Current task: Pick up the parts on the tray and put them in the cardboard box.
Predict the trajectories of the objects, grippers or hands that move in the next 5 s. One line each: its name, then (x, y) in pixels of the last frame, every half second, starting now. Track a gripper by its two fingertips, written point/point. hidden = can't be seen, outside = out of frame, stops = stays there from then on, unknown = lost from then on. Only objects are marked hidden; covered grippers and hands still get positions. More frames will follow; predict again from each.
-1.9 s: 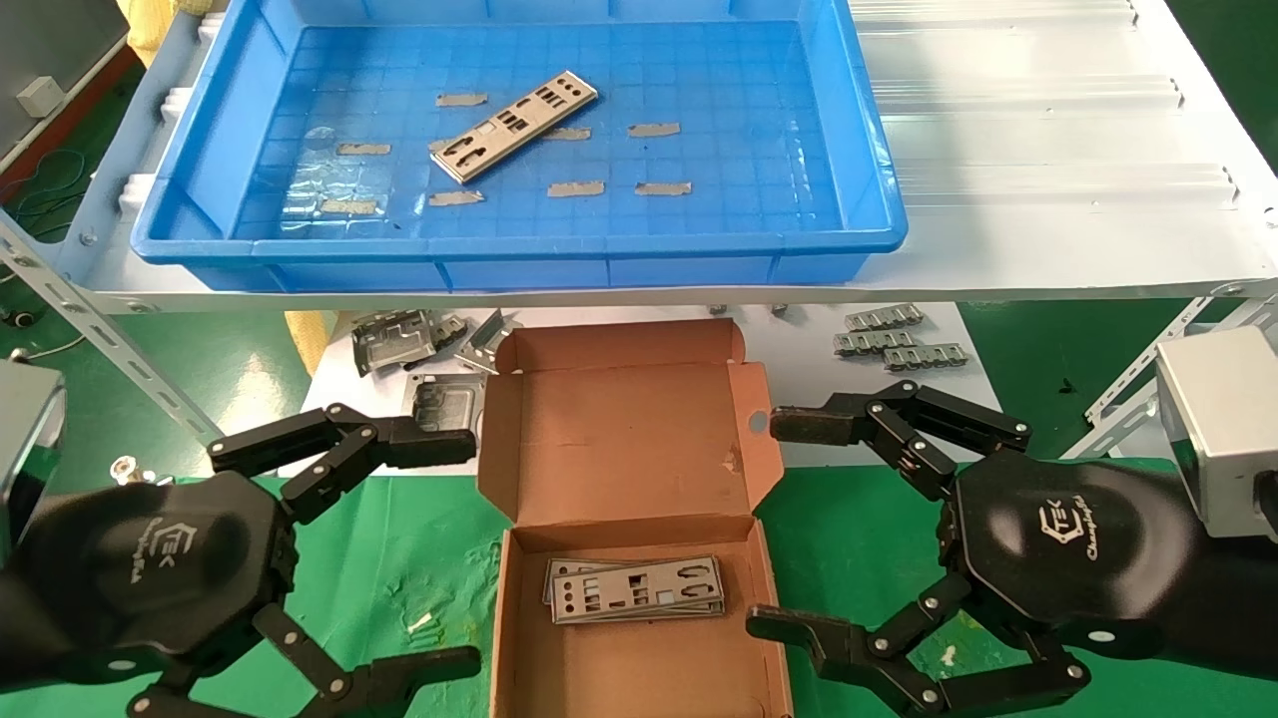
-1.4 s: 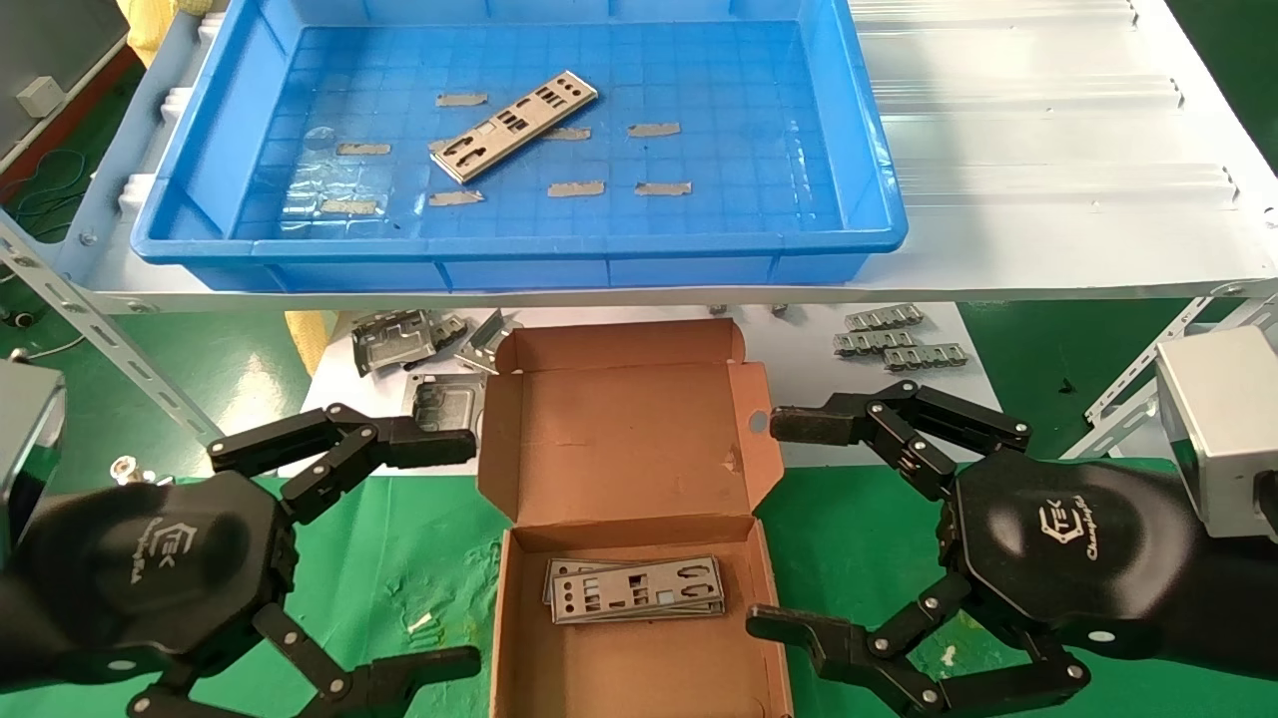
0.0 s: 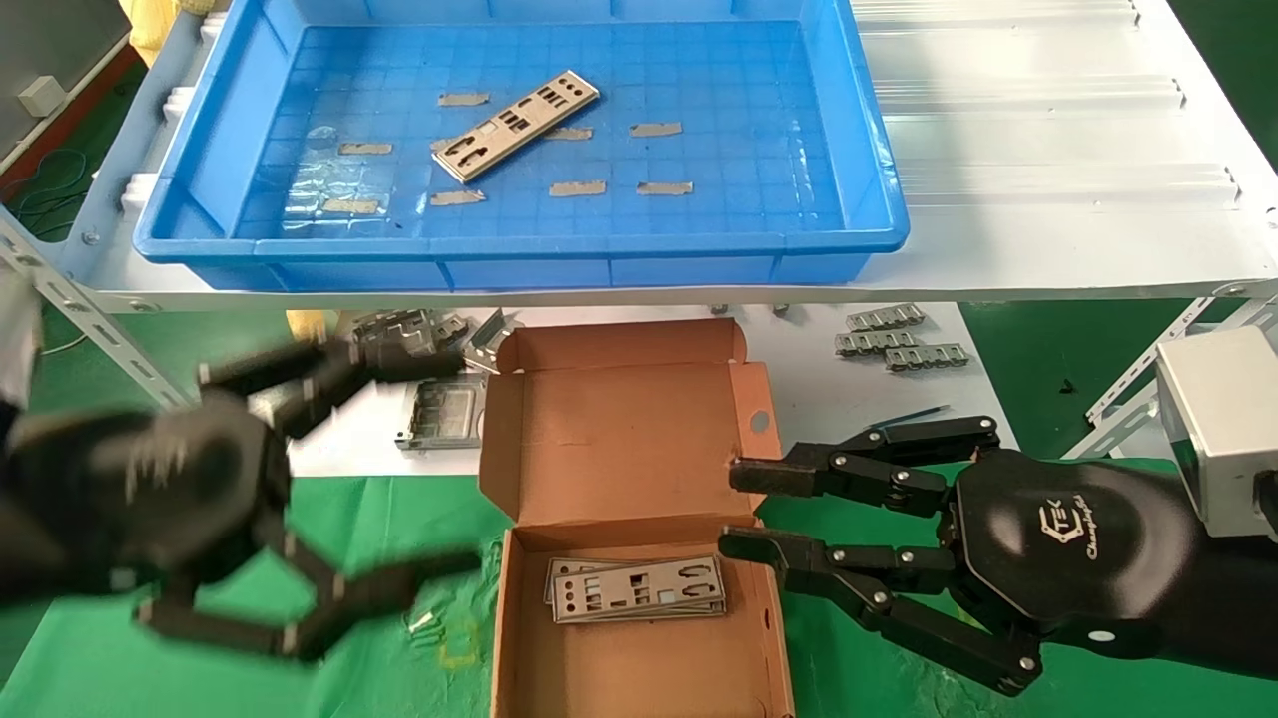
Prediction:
metal I/O shield plate: (513, 126) (513, 126) (513, 126) (513, 126) (513, 126) (513, 126) (513, 126) (518, 126) (516, 99) (536, 69) (567, 157)
robot's left gripper: (470, 483)/(452, 335) (535, 170)/(486, 81) (570, 105)/(514, 41) (551, 89)/(488, 35) (553, 115)/(492, 62) (559, 109)/(495, 68) (567, 109)/(510, 74) (560, 103)/(525, 81) (555, 72)/(530, 56) (570, 27)/(546, 8) (617, 124)/(602, 91)
robot's right gripper: (726, 552)/(733, 472) (723, 521)/(725, 498) (723, 514)/(724, 504) (723, 514)/(724, 504) (723, 514)/(724, 504) (723, 514)/(724, 504) (723, 514)/(724, 504) (723, 525)/(725, 495) (729, 564)/(737, 462) (747, 608)/(758, 433) (757, 625)/(768, 424)

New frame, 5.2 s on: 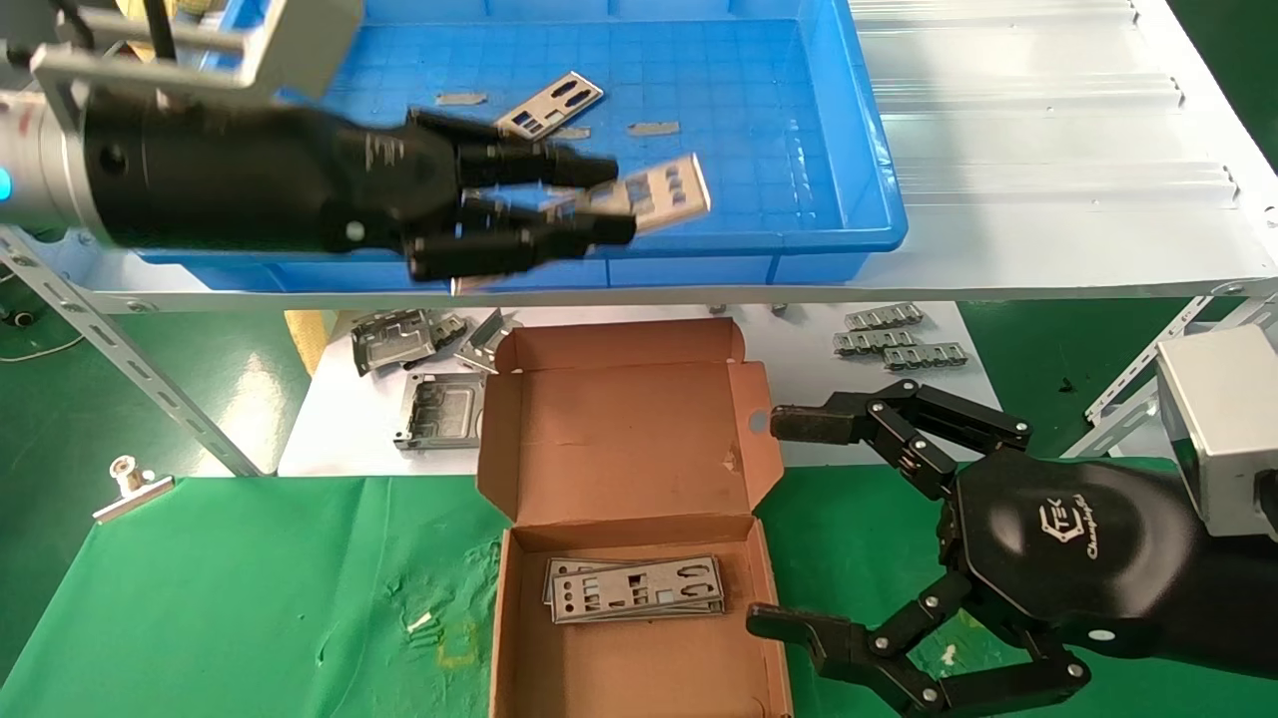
metal I/O shield plate: (579, 223) (595, 427) (611, 589) (626, 580) (631, 564) stops
robot's left gripper: (601, 208)/(591, 171) (613, 494)/(610, 454) (640, 603)/(639, 566) (661, 594)/(656, 556) (669, 607)/(657, 548) (661, 627)/(646, 537) (654, 643)/(642, 531) (635, 623)/(623, 510) (589, 596)/(577, 477) (535, 587)/(525, 454) (477, 607)/(473, 449)

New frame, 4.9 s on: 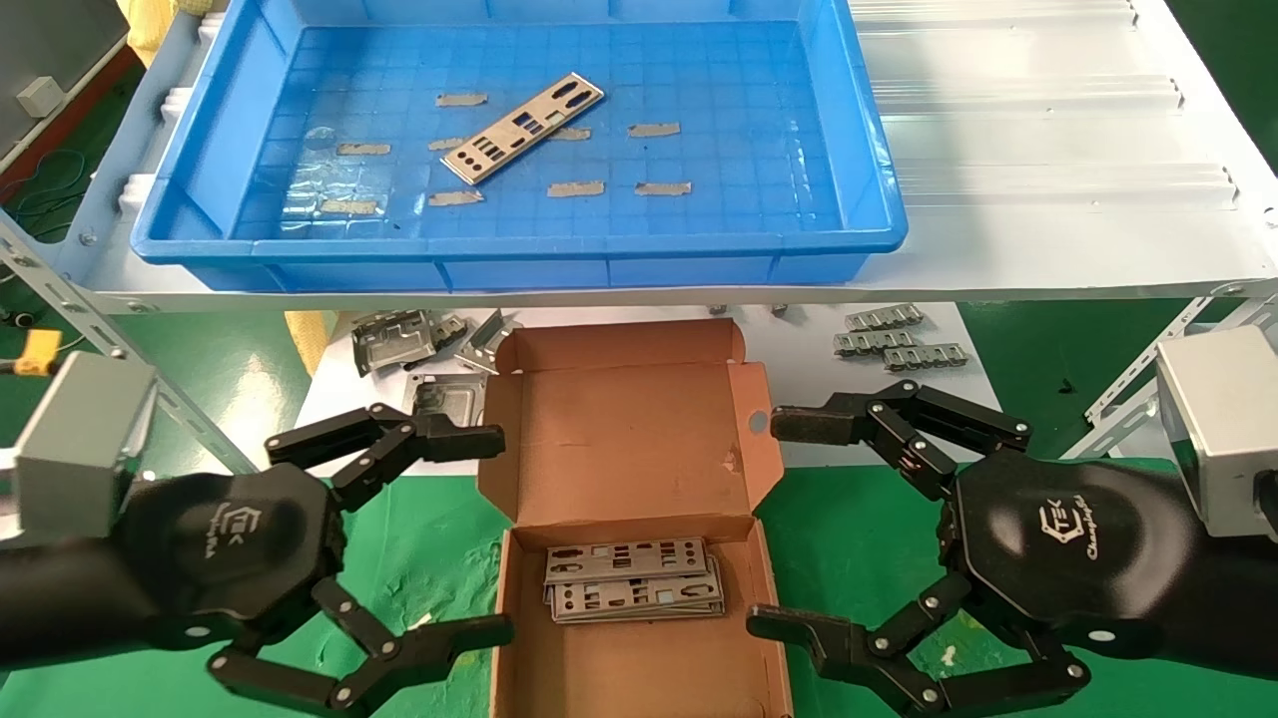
robot's left gripper: (488, 600)/(483, 448) (448, 634)/(449, 456) stops

